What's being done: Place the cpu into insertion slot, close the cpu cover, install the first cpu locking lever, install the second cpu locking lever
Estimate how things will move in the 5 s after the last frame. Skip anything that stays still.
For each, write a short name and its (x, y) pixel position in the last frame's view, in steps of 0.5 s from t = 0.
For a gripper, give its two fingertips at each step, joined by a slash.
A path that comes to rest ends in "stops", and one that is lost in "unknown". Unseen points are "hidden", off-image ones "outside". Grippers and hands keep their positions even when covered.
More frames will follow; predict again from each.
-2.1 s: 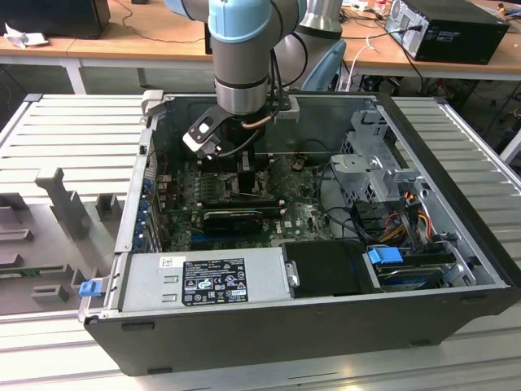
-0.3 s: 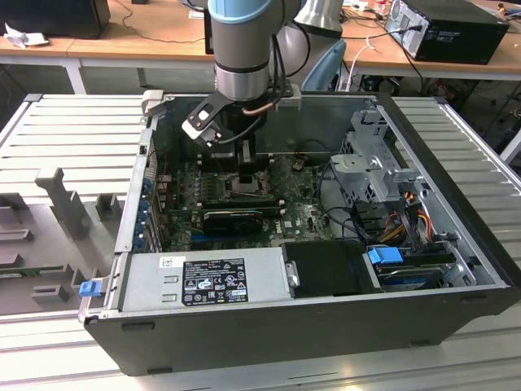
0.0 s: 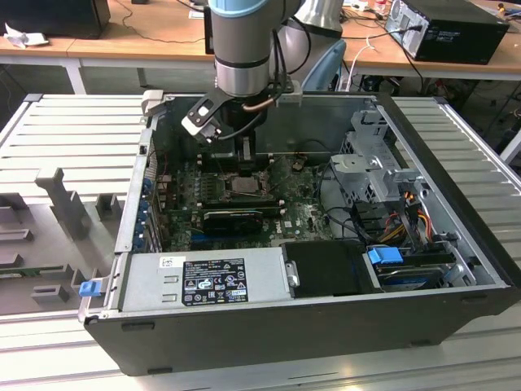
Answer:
gripper: (245, 187)/(245, 185) (245, 184)/(245, 184) (245, 182)/(245, 182) (245, 181)/(245, 180) (245, 180)/(245, 180) (246, 179)/(246, 179) (246, 176)/(246, 176) (246, 174)/(246, 173) (254, 174)/(254, 173) (258, 174)/(258, 174) (262, 172)/(262, 172)

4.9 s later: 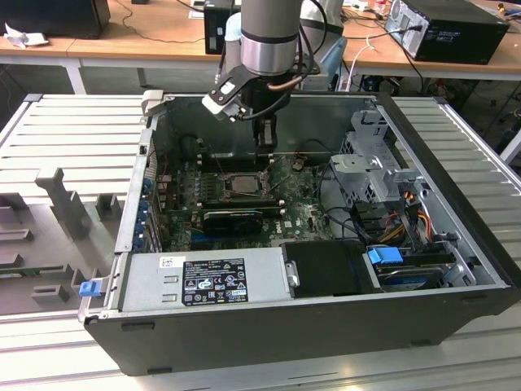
gripper: (261, 173)/(261, 172) (263, 171)/(263, 171) (273, 171)/(273, 170) (281, 171)/(281, 171) (284, 172)/(284, 171) (290, 171)/(290, 171) (294, 171)/(294, 171) (300, 173)/(300, 173) (299, 177)/(299, 177) stops

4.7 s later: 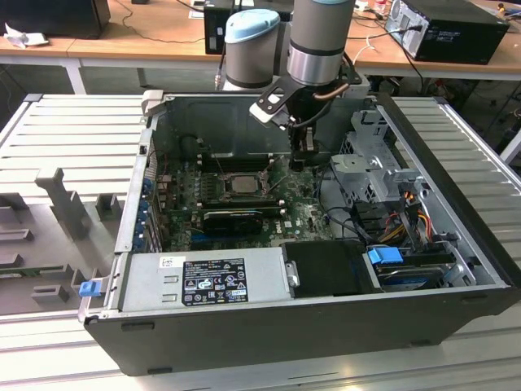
metal cpu cover: (275, 174) (274, 174) (272, 173) (271, 172) (269, 171) (267, 171) (265, 170) (253, 178) (246, 183) stops
gripper: (297, 177)/(297, 177) (296, 178)/(296, 177) (293, 178)/(293, 177) (290, 178)/(290, 178) (287, 178)/(287, 178) (284, 178)/(283, 178) (281, 178)/(281, 178) (273, 178)/(273, 178) (264, 179)/(264, 179) (261, 183)/(261, 183) (251, 187)/(251, 187)

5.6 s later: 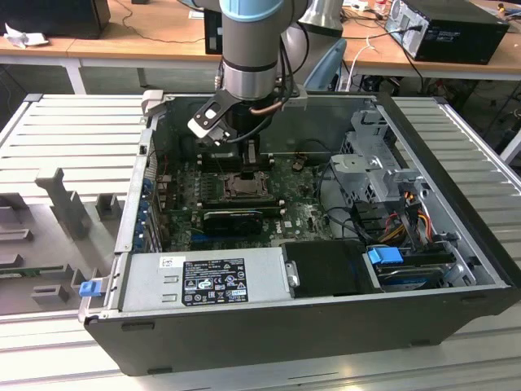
gripper: (246, 189)/(246, 188) (244, 189)/(244, 189) (243, 189)/(243, 188) (244, 185)/(244, 184) (244, 182)/(244, 182) (244, 179)/(244, 178) (244, 172)/(244, 172) stops

